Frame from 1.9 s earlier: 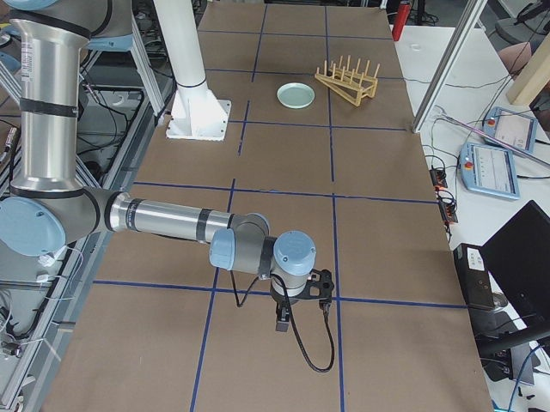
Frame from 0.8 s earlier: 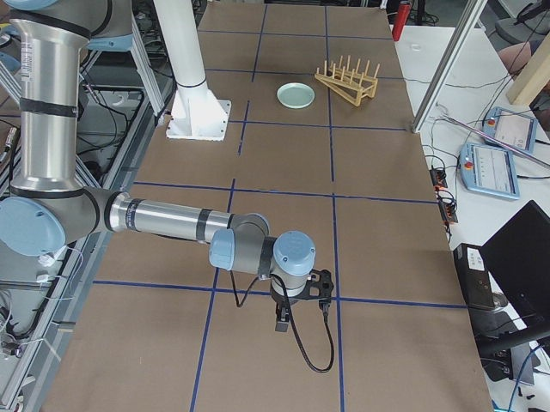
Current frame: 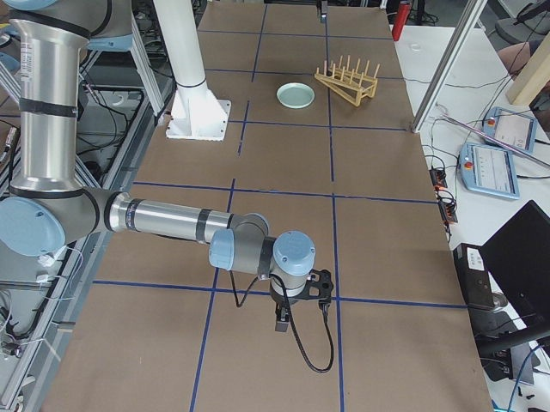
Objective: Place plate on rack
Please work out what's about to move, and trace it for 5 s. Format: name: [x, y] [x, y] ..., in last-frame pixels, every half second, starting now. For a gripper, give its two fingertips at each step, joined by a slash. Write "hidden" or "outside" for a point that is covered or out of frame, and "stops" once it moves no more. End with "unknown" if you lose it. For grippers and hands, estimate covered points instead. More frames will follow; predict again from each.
pale green plate: [296, 95] [296, 95] [296, 95] [296, 95] [296, 95] [297, 95] [312, 83] [328, 71] [351, 50] [361, 45] [368, 43]
right gripper: [323, 22]/[320, 16] [319, 63]/[314, 56] [310, 92]/[307, 84] [304, 106]/[302, 99] [300, 108]/[299, 102] [297, 108]/[297, 104] [316, 87]/[315, 83] [335, 64]/[334, 61] [355, 31]/[357, 28] [365, 27]/[367, 24] [371, 24]/[373, 22]

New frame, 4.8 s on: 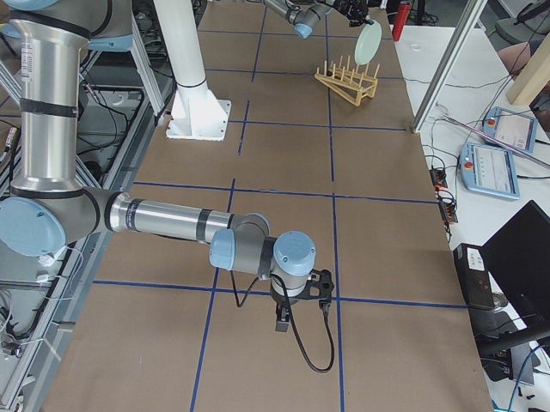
pale green plate: [368, 43] [368, 43] [369, 47] [370, 51] [368, 58] [364, 65] stops
right gripper: [371, 24]/[373, 21] [370, 25]/[373, 22] [371, 29]/[374, 27] [373, 35]/[375, 32] [370, 43]/[373, 40] [367, 51]/[370, 49] [366, 51]/[371, 44] [363, 47]/[371, 39] [354, 30]/[359, 27] outside outside

